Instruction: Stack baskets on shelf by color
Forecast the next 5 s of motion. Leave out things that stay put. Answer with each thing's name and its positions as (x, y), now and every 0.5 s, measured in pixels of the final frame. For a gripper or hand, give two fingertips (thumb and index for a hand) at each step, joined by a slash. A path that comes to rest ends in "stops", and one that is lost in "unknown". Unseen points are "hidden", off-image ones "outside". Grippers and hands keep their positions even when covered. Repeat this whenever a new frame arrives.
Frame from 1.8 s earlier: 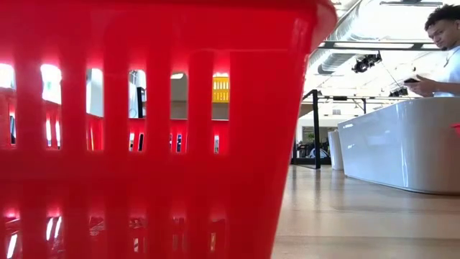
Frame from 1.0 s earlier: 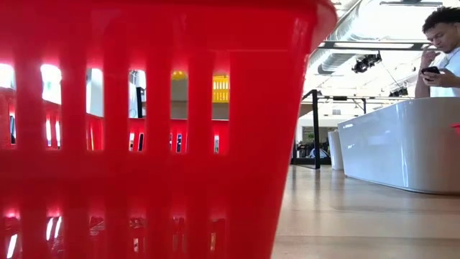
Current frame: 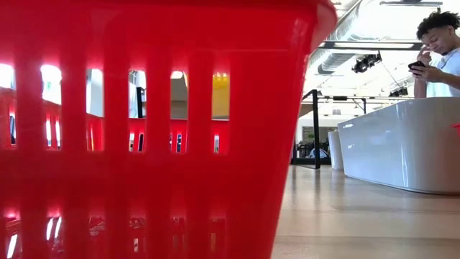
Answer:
yellow slotted basket: (217, 89) (226, 85) (229, 87) stops
hand on the left: (428, 53)/(429, 47) (433, 52)/(432, 43) (425, 55)/(422, 48) (408, 70)/(404, 66) (386, 80)/(383, 83) (356, 81)/(353, 83) (327, 82)/(324, 85) (318, 83)/(314, 86) outside outside outside
hand on the right: (425, 65)/(412, 67) (418, 65)/(404, 68) (418, 79)/(404, 86) (417, 79)/(402, 87) (400, 71)/(386, 78) (369, 71)/(355, 76) (337, 71)/(324, 76) (323, 70)/(311, 77) outside outside outside

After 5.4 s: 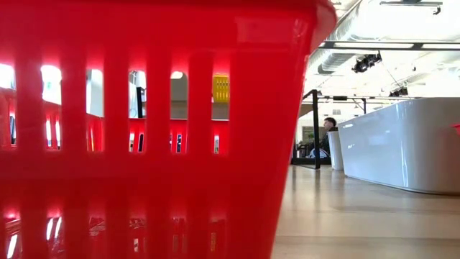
white plastic bin: (411, 145) (411, 145) (411, 145) (411, 145) (410, 145) (403, 131) (362, 100) (301, 65) (234, 62) (216, 63) (202, 59)
black robot gripper: outside outside (387, 78)/(394, 80) (426, 107)/(438, 109) (447, 142)/(457, 143) (440, 142)/(447, 144) (394, 109)/(400, 110) (328, 69)/(333, 71) outside outside outside

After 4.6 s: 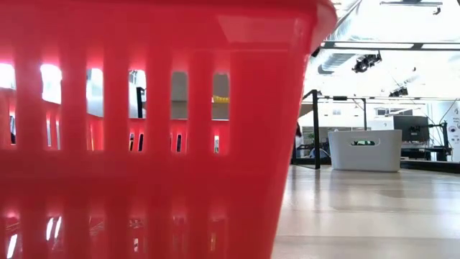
white plastic bin: (212, 63) (200, 59) (194, 53) (190, 47) hidden hidden hidden hidden hidden hidden hidden

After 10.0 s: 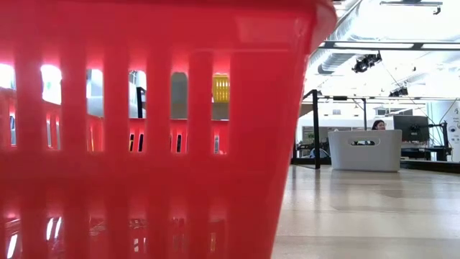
red slotted basket: hidden hidden hidden hidden hidden (428, 97) (353, 53) (280, 35) hidden hidden hidden

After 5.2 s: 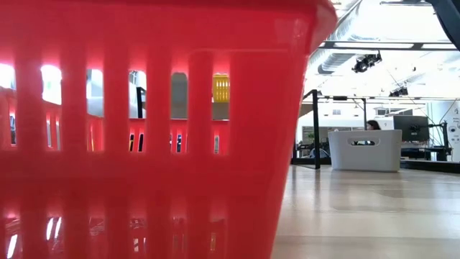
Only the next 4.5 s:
red slotted basket: hidden hidden hidden hidden hidden (279, 79) (279, 85) stops

